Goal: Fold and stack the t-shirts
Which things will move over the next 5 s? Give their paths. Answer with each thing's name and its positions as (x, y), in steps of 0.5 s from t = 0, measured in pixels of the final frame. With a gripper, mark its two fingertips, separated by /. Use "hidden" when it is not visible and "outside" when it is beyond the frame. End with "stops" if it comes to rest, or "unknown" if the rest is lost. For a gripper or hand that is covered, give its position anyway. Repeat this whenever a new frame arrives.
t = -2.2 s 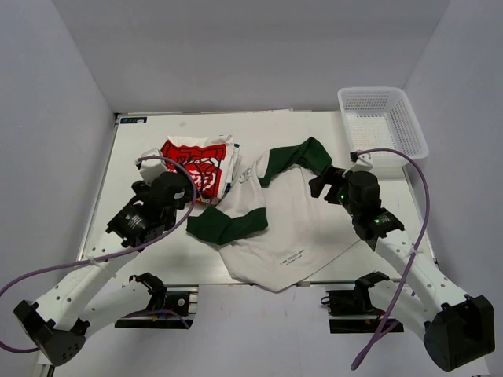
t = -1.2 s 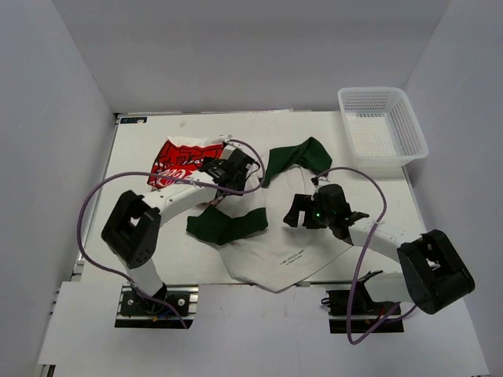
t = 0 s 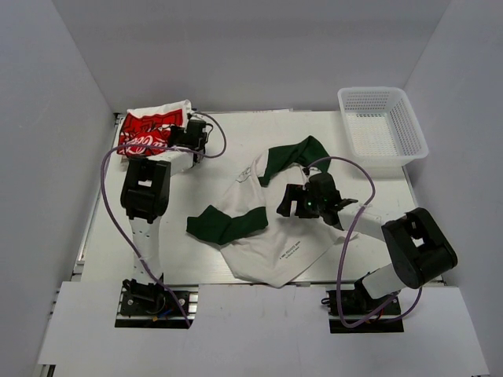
stack of folded shirts with red Coca-Cola top: (155, 132) (155, 131) (156, 131) (155, 127) (154, 122) stops
white t-shirt with green sleeves: (276, 212) (276, 212) (275, 212) (274, 211) (273, 210) (273, 210) (273, 210) (273, 210) (273, 199) (275, 176) (264, 176)
robot's left gripper: (170, 148)/(190, 152) (158, 128)/(183, 128) (148, 168)/(168, 157) (150, 167)/(168, 158) (147, 151)/(164, 143) (148, 153)/(167, 145) (195, 150)/(215, 148) (246, 196)/(268, 203) (250, 201)/(250, 201) (215, 142)/(215, 142) (175, 138)/(175, 138)
robot's right gripper: (278, 210)/(297, 211) (277, 210)/(297, 211) (274, 212)/(293, 212) (270, 208)/(288, 208) (268, 206)/(286, 206) (269, 207)/(287, 207) (280, 202)/(300, 201) (314, 227)/(338, 233) (331, 233)/(335, 234) (359, 153)/(359, 153) (433, 114)/(433, 114)

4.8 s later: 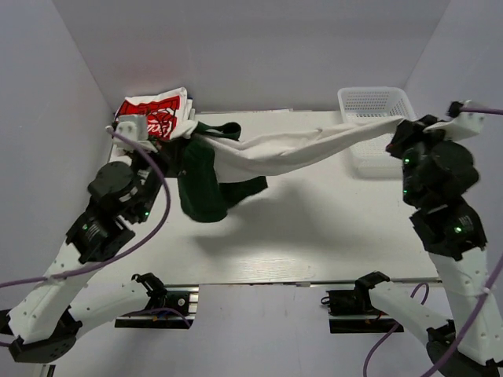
white t-shirt with green sleeves: (259, 160) (269, 195) (263, 201) (261, 201) (261, 201) (262, 201) (265, 200) (269, 197) (270, 189) (281, 171) (263, 185)
robot's left gripper: (184, 137)/(184, 137) (198, 136)/(199, 136) (186, 175)/(209, 170) (205, 225)/(229, 225) (223, 248)/(237, 250) (229, 246)/(229, 246) (238, 204)/(238, 204) (230, 190)/(230, 190) (213, 146)/(213, 146) (119, 100)/(119, 100) outside
robot's right gripper: (403, 119)/(403, 119) (384, 109)/(384, 109) (320, 146)/(345, 146) (310, 193)/(333, 194) (309, 210)/(331, 213) (309, 223)/(331, 227) (304, 234)/(325, 238) (311, 239)/(311, 239) (334, 159)/(334, 159) (426, 96)/(426, 96) outside

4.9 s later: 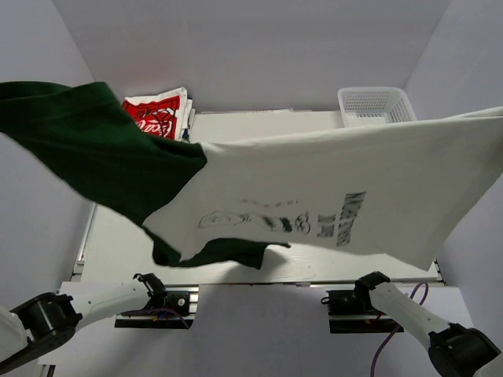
white t-shirt with green sleeves: (263, 179) (263, 206) (272, 213) (268, 203) (267, 201) (267, 201) (272, 205) (273, 206) (273, 204) (280, 202) (281, 201)
robot's left gripper: outside (134, 12)/(134, 12) (193, 98)/(193, 98) (188, 109)/(209, 106) (198, 117)/(221, 114) (213, 178)/(233, 175) (211, 181)/(232, 178) (187, 219)/(207, 209) (206, 203)/(206, 203) (258, 199)/(258, 199) (245, 199)/(267, 202)
robot's right gripper: outside (400, 83)/(400, 83) (333, 139)/(333, 139) (314, 120)/(336, 123) (306, 149)/(328, 151) (313, 197)/(335, 204) (334, 219)/(353, 233) (317, 198)/(340, 203) (308, 204)/(331, 207) (310, 205)/(333, 208) (308, 208)/(331, 211)

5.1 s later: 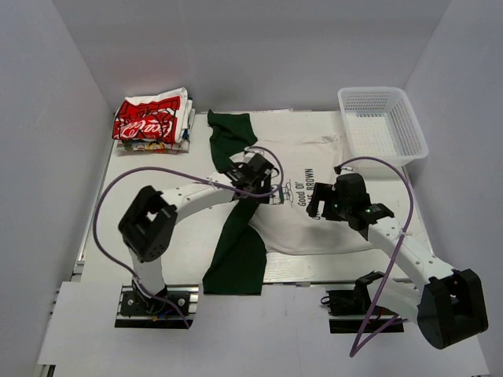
white t-shirt with green sleeves: (281, 201) (281, 201) (281, 201) (280, 201) (275, 199) (269, 196) stops
robot's left gripper: (240, 196)/(262, 198) (215, 183)/(233, 177) (222, 179)/(227, 177) (217, 177)/(217, 177) (193, 174)/(193, 174) (168, 175)/(172, 173) (172, 174)/(192, 165) (207, 179)/(230, 174) (209, 196)/(217, 195) (189, 219)/(191, 218) (166, 221)/(191, 213)

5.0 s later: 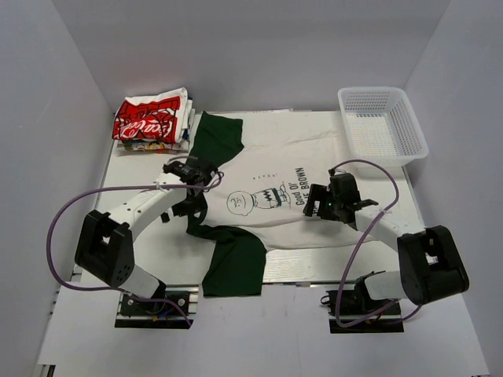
white t-shirt with green sleeves: (269, 199) (269, 199) (270, 192) (270, 178) (270, 177) (270, 177) (270, 177) (270, 177) (270, 177) (269, 181) (267, 187)
robot's left gripper: (166, 221)/(191, 213) (199, 187)/(222, 184) (206, 153)/(227, 151) (222, 129)/(241, 129) (222, 136)/(243, 136) (228, 204)/(248, 202) (187, 216)/(208, 205) (196, 217)/(217, 206) (200, 266)/(218, 257) (210, 278)/(210, 278) (210, 286)/(210, 286)
robot's right gripper: (304, 210)/(326, 214) (302, 197)/(324, 199) (300, 191)/(322, 193) (297, 181)/(318, 181) (299, 177)/(322, 177) (307, 207)/(330, 209) (307, 207)/(330, 210) (315, 193)/(337, 200) (337, 203)/(358, 216) (346, 219)/(367, 234) (344, 228)/(363, 244)

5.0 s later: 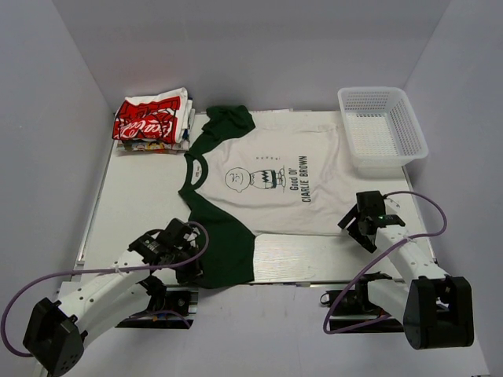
white t-shirt with green sleeves: (267, 187) (266, 189) (266, 187) (268, 181) (269, 169) (269, 163) (268, 161) (268, 161) (267, 172) (265, 200) (264, 209)
robot's left gripper: (210, 286)/(210, 286) (209, 291)/(209, 291) (213, 278)/(213, 278) (229, 214)/(229, 214) (215, 157)/(215, 157) (212, 133)/(212, 133) (200, 124)/(221, 127) (208, 150)/(229, 151) (200, 200)/(221, 196) (193, 234)/(212, 226) (191, 190)/(213, 182)
robot's right gripper: (344, 228)/(363, 244) (351, 238)/(351, 238) (348, 241)/(348, 241) (341, 207)/(341, 207) (342, 180)/(342, 180) (342, 164)/(342, 164) (331, 154)/(343, 159) (308, 165)/(331, 170) (311, 187)/(333, 194) (317, 226)/(338, 236) (322, 205)/(345, 214)

